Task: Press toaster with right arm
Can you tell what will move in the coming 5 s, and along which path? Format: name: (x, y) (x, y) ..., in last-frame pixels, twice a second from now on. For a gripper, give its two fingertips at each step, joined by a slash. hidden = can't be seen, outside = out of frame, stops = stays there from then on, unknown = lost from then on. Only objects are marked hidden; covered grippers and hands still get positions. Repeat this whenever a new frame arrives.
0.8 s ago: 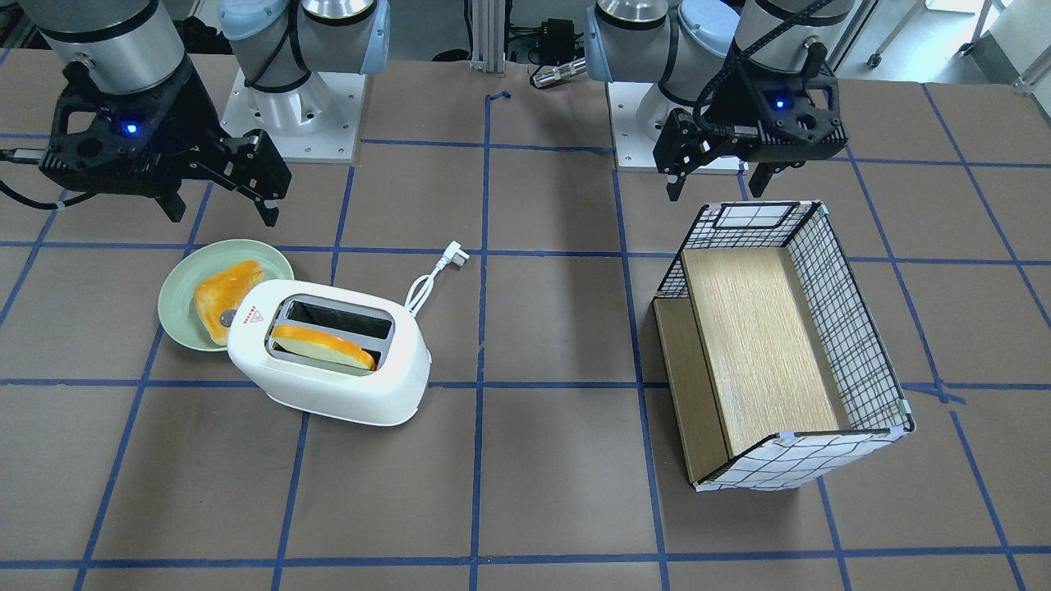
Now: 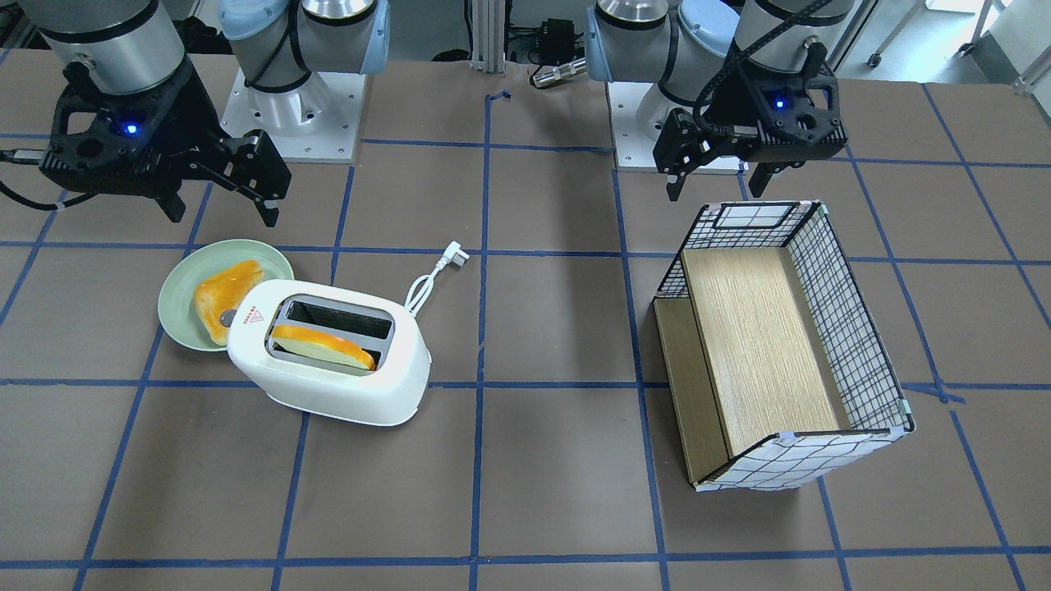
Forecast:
robot's right gripper: (270, 220)/(183, 216) (265, 222)/(177, 218) (180, 234)/(91, 238) (130, 277)/(112, 280) (174, 295)/(173, 295) (192, 297)/(192, 297) (216, 301)/(216, 301) (217, 307)/(217, 307) (224, 311)/(224, 311) (228, 314)/(228, 314) (235, 318)/(234, 318)

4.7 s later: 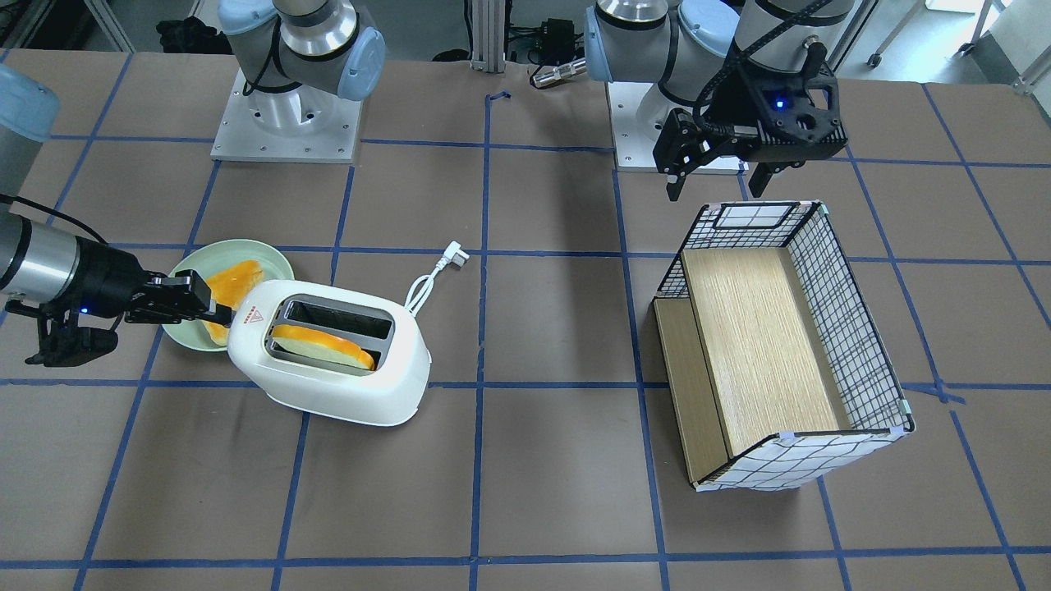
robot's right gripper: (230, 316)/(230, 316) (239, 319)/(239, 319) (244, 321)/(244, 321) (247, 322)/(247, 322) (220, 318)/(220, 318) (174, 281)/(173, 281) (107, 232)/(77, 230) (117, 208)/(43, 191) (207, 209)/(130, 189) (265, 214)/(181, 205) (264, 216)/(178, 214)

